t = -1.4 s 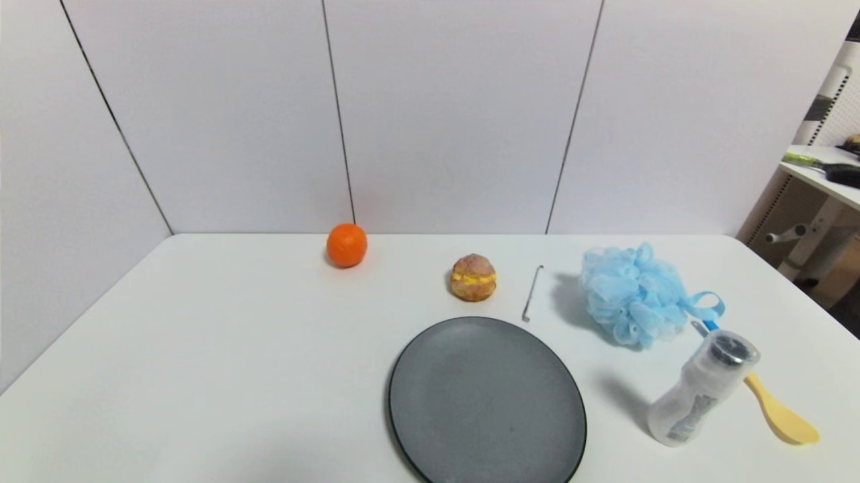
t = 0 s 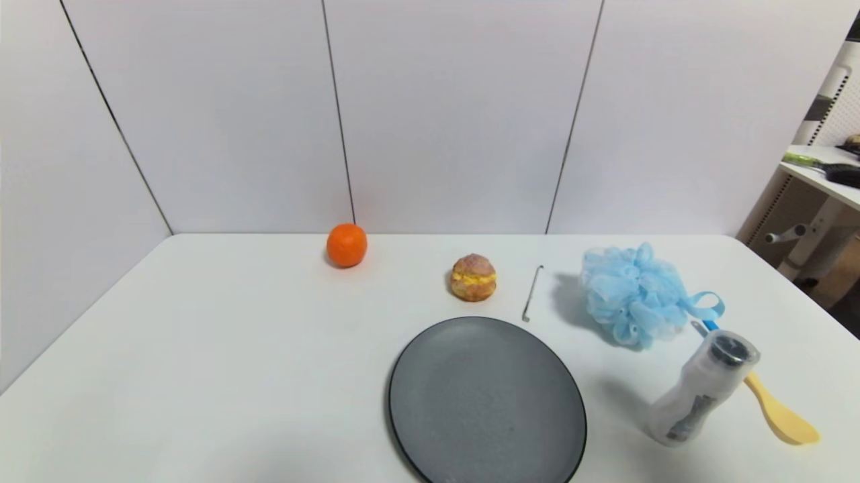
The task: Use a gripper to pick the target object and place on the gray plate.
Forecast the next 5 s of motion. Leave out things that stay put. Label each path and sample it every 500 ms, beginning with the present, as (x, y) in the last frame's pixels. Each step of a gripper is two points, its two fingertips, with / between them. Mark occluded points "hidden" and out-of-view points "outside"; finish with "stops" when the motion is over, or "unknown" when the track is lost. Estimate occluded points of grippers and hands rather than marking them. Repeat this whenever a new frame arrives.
light blue bath pouf: (636, 295) (636, 295) (636, 295) (635, 295) (635, 295) (634, 290) (626, 282) (616, 276) (580, 290) (544, 304) (517, 323)
black robot gripper: outside outside outside (633, 274)/(631, 267) (609, 296)/(607, 289) (606, 303)/(604, 297) (601, 297)/(599, 291) (595, 293)/(594, 287) (566, 313)/(567, 305) (538, 334)/(540, 322) (519, 338)/(526, 321)

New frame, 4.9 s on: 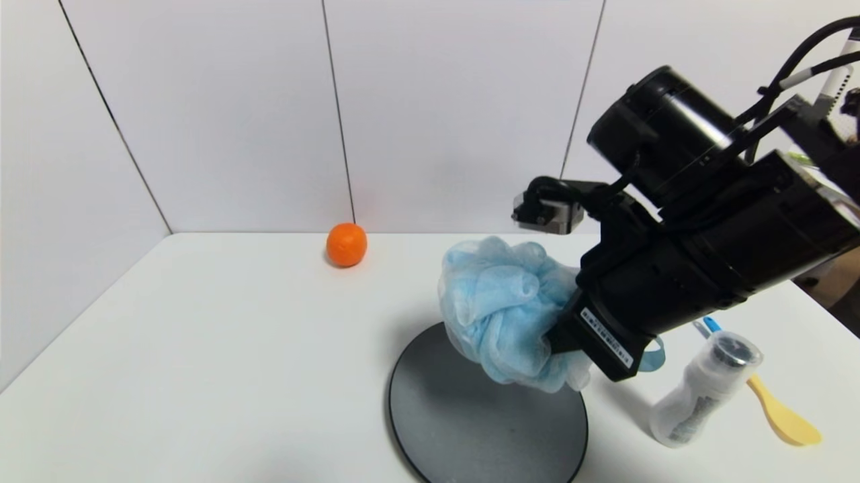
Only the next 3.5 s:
light blue bath pouf: (517, 314) (515, 347) (513, 380) (512, 402) stops
black robot gripper: (517, 349)/(520, 335) (524, 309)/(542, 283) (530, 268)/(564, 230) (602, 154)/(651, 114) outside outside outside outside

